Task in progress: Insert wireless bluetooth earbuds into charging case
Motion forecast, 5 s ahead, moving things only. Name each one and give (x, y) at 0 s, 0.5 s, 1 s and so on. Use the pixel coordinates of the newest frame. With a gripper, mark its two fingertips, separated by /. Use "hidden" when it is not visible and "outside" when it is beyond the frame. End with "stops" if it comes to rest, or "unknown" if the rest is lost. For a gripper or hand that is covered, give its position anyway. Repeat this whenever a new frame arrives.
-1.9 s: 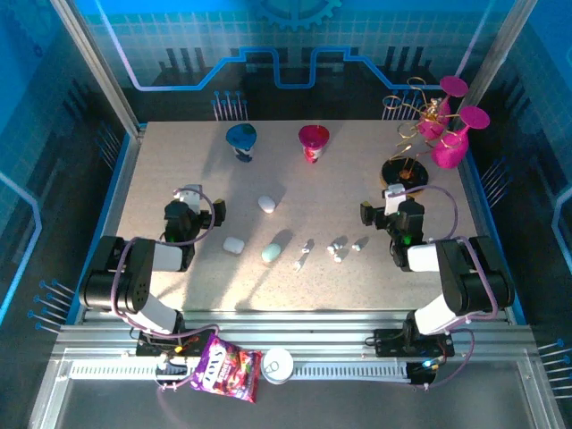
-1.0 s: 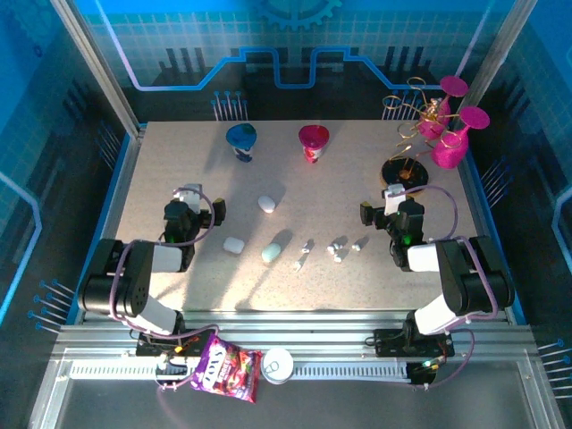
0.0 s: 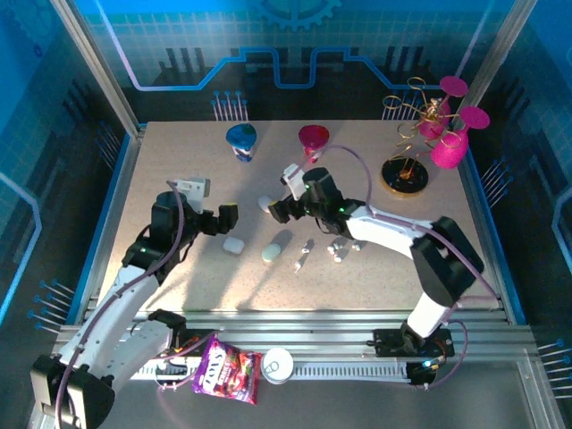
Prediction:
white oval earbud charging case: (266, 204) (266, 204) (266, 204) (267, 204) (267, 205) (280, 203) (302, 201) (304, 199) (303, 207) (295, 227) (289, 243)
robot's left gripper: (201, 199)/(233, 205) (198, 212)/(230, 217) (198, 213)/(230, 218) (198, 216)/(229, 220) (199, 219)/(230, 223) (215, 218)/(244, 226) (267, 207)/(291, 231) (300, 196)/(314, 214) (305, 193)/(312, 202) (307, 194)/(312, 199) (299, 204)/(305, 210)
robot's right gripper: (274, 202)/(298, 186) (257, 204)/(278, 191) (257, 210)/(273, 201) (259, 209)/(272, 202) (260, 203)/(270, 198) (269, 206)/(278, 204) (298, 193)/(306, 196) (300, 187)/(307, 192) (302, 183)/(308, 189) (304, 180)/(312, 188) (314, 172)/(327, 182)

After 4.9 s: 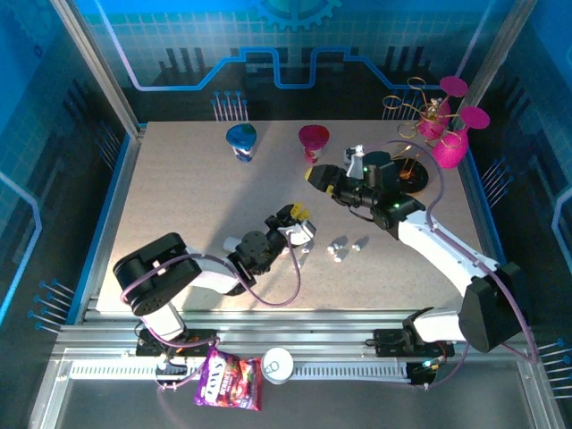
white oval earbud charging case: (290, 243) (289, 245) (288, 244) (288, 244) (288, 244) (289, 245) hidden hidden hidden (305, 217) (304, 231)
robot's left gripper: (302, 204)/(306, 209) (269, 193)/(289, 208) (234, 197)/(264, 210) (232, 205)/(263, 218) (231, 205)/(261, 219) (230, 205)/(261, 219) (229, 205)/(260, 218) (228, 206)/(259, 219) (226, 208)/(257, 221) (245, 208)/(269, 230) (281, 218)/(286, 247)
robot's right gripper: (309, 174)/(320, 185) (319, 198)/(336, 200) (295, 232)/(315, 227) (284, 240)/(303, 234) (284, 243)/(308, 236) (280, 245)/(305, 235) (295, 248)/(322, 238) (294, 248)/(311, 243) (293, 245)/(304, 241) (299, 226)/(306, 219) (306, 240)/(307, 230)

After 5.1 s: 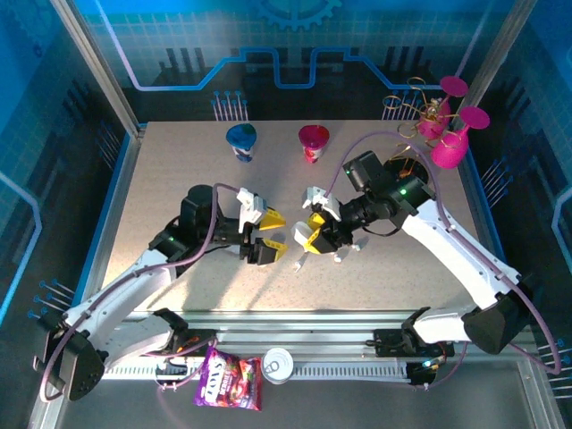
white oval earbud charging case: (304, 234) (294, 233) (295, 234) (298, 231) (299, 224) (300, 219) (301, 214) (301, 203) (299, 187) (295, 194) (292, 201)
robot's left gripper: (285, 222)/(287, 247) (292, 226)/(291, 242) (293, 230)/(292, 242) (294, 228)/(293, 238) (295, 219)/(294, 230) (294, 214)/(294, 224) (295, 216)/(295, 226) (292, 202)/(295, 212) (293, 188)/(297, 198) (288, 196)/(292, 206) (287, 203)/(290, 213)
robot's right gripper: (306, 244)/(307, 234) (298, 244)/(299, 234) (298, 244)/(298, 235) (299, 243)/(300, 223) (302, 228)/(306, 206) (305, 214)/(311, 195) (310, 205)/(319, 184) (320, 196)/(334, 182) (346, 210)/(367, 209) (333, 250)/(353, 249) (318, 243)/(333, 240)

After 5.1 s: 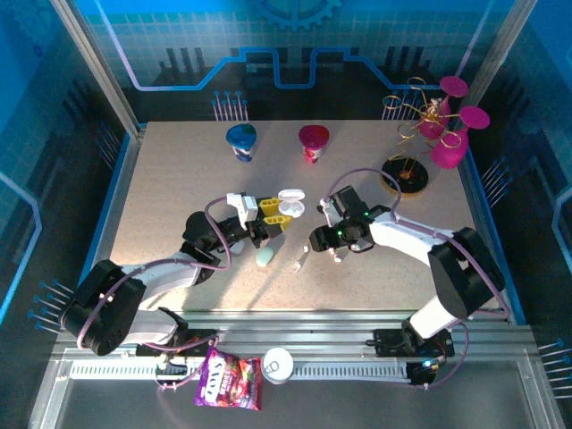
white oval earbud charging case: (291, 203) (290, 205) (292, 206) (291, 206) (289, 206) (286, 208) (285, 209) (286, 209) (286, 210) (286, 213) (287, 216)
white earbud: hidden hidden hidden hidden hidden hidden hidden hidden (335, 234) (327, 228) (317, 222)
white earbud: (332, 250) (333, 252) hidden hidden (340, 259) stops
robot's left gripper: (287, 204)/(290, 214) (285, 205)/(289, 215) (287, 207)/(290, 217) (288, 208)/(291, 218) (284, 207)/(287, 217) (280, 209)/(283, 220) (280, 209)/(283, 220) (280, 210)/(284, 220) (281, 210)/(284, 221) (279, 215)/(283, 225) (283, 218)/(286, 228)
robot's right gripper: (315, 243)/(330, 240) (317, 247)/(333, 244) (319, 255)/(331, 253) (319, 254)/(330, 253) (315, 249)/(327, 246) (316, 251)/(324, 248) (319, 255)/(324, 252) (324, 247)/(328, 247) (333, 228)/(336, 230) (320, 223)/(322, 226) (321, 216)/(322, 217)

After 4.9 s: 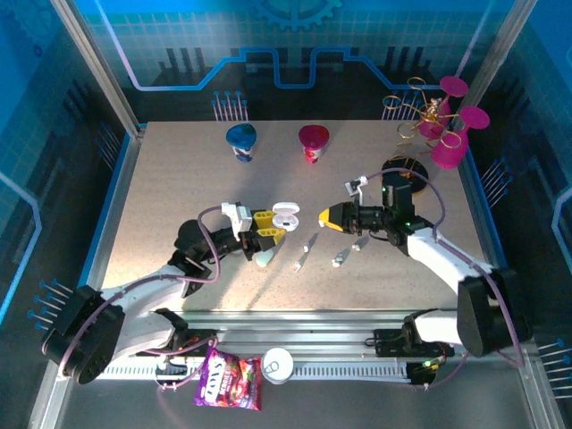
white earbud: (322, 223) (299, 220) (293, 219) stops
robot's right gripper: (321, 217)/(322, 219) (306, 218)/(307, 217) (298, 215)/(299, 214) (296, 217)/(300, 214) (297, 215)/(302, 213) (298, 216)/(308, 211) (336, 226)/(349, 225) (336, 260)/(348, 269) (329, 261)/(339, 270) (326, 257)/(335, 265) (327, 256)/(336, 264)

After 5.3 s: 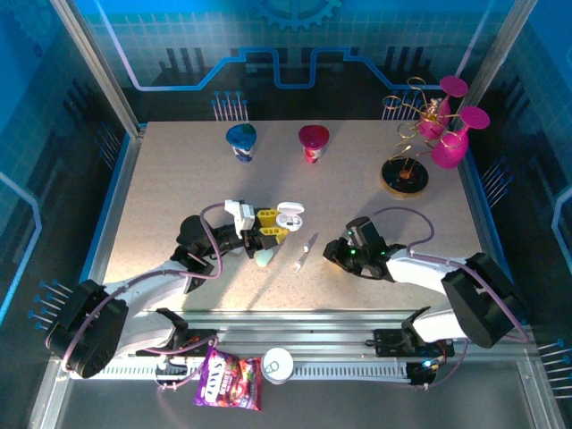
white earbud: hidden hidden hidden hidden (318, 224) hidden hidden hidden hidden hidden (288, 224)
robot's right gripper: (327, 253)/(334, 258) (325, 254)/(330, 258) (325, 254)/(328, 256) (327, 238)/(331, 240) (317, 219)/(322, 219) (288, 219)/(293, 218) (287, 219)/(292, 218) (288, 221)/(293, 220) (283, 222)/(293, 220) (295, 202)/(311, 198) (297, 200)/(316, 197)

